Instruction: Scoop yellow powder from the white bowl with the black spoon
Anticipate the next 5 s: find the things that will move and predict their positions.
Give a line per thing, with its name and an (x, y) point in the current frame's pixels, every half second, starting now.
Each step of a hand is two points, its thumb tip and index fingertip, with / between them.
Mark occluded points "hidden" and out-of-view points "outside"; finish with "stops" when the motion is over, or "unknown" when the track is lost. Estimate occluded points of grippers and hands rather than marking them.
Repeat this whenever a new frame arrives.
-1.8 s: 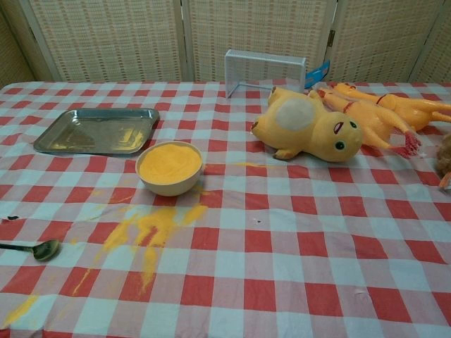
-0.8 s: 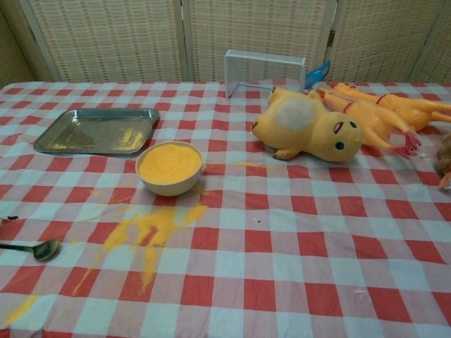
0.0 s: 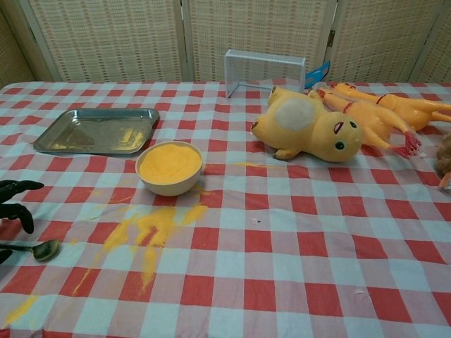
black spoon: (25, 249) (25, 249) (24, 250) (22, 250) (20, 231) (43, 178) (96, 138) (138, 138) (147, 152) (146, 163) (146, 164)
five-fingered robot hand: (10, 252)/(30, 231) (12, 254)/(27, 238) (15, 255)/(24, 245) (17, 251)/(24, 246) (15, 234)/(21, 227) (38, 181)/(44, 175) (89, 141)/(94, 136) (126, 139)/(131, 135) (134, 151)/(138, 146) (133, 158)/(139, 152) (130, 154)/(138, 145)

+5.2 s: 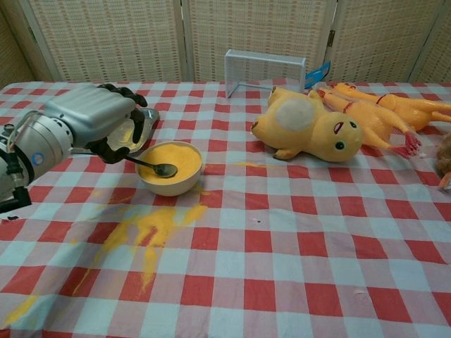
five-fingered robot hand: (128, 150)/(135, 142) (97, 151)/(113, 133) (97, 162)/(111, 146) (99, 166)/(106, 158) (106, 161)/(113, 153) (99, 164)/(108, 156) (97, 163)/(104, 157) (99, 164)/(106, 158) (102, 162)/(109, 157) stops

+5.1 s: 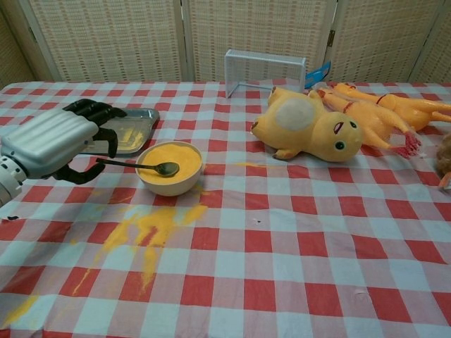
black spoon: (142, 166) (142, 166) (142, 165) (142, 165) (142, 165) (142, 165) (141, 166) (140, 167) (137, 167) (136, 161) (141, 143)
five-fingered robot hand: (104, 165)/(112, 157) (104, 164)/(112, 157) (102, 162)/(110, 156) (103, 160)/(110, 154) (105, 161)/(112, 154) (105, 162)/(113, 156) (105, 162)/(112, 156) (104, 162)/(108, 158) (101, 162)/(105, 159) (100, 154)/(105, 150) (103, 132)/(108, 127)

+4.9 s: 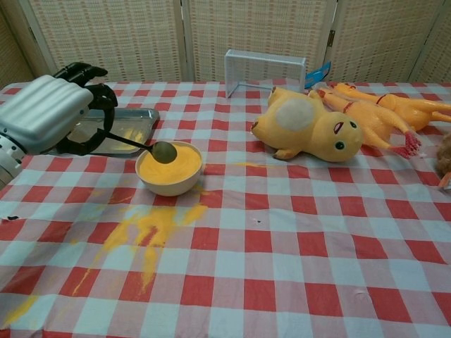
black spoon: (140, 145) (142, 135) (139, 154) (131, 153) (132, 132) (143, 150) (139, 158) (139, 137) (141, 133) (145, 144) (146, 148)
five-fingered robot hand: (102, 134)/(107, 130) (106, 116)/(111, 112) (107, 134)/(112, 130) (99, 134)/(105, 130) (99, 113)/(104, 109) (109, 129)/(114, 125) (109, 139)/(115, 136) (110, 118)/(115, 115) (113, 115)/(119, 111) (115, 128)/(121, 124) (114, 131)/(119, 127)

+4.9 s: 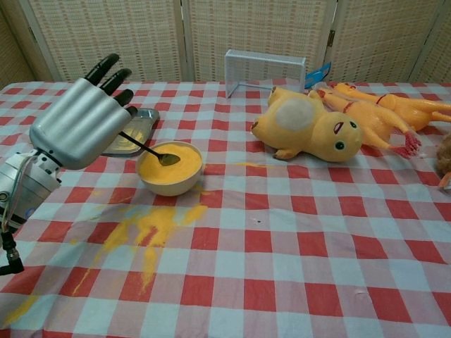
black spoon: (148, 149) (140, 143) (139, 132) (145, 142) (147, 150) (139, 153) (140, 155) (137, 140) (129, 118) (110, 97) (98, 85)
five-fingered robot hand: (117, 134)/(123, 130) (105, 122)/(111, 118) (109, 112)/(114, 108) (113, 129)/(119, 125) (115, 140)/(121, 135) (105, 133)/(111, 128) (109, 133)/(115, 129) (108, 119)/(113, 115) (90, 99)/(96, 93) (65, 83)/(71, 76) (58, 73)/(63, 68)

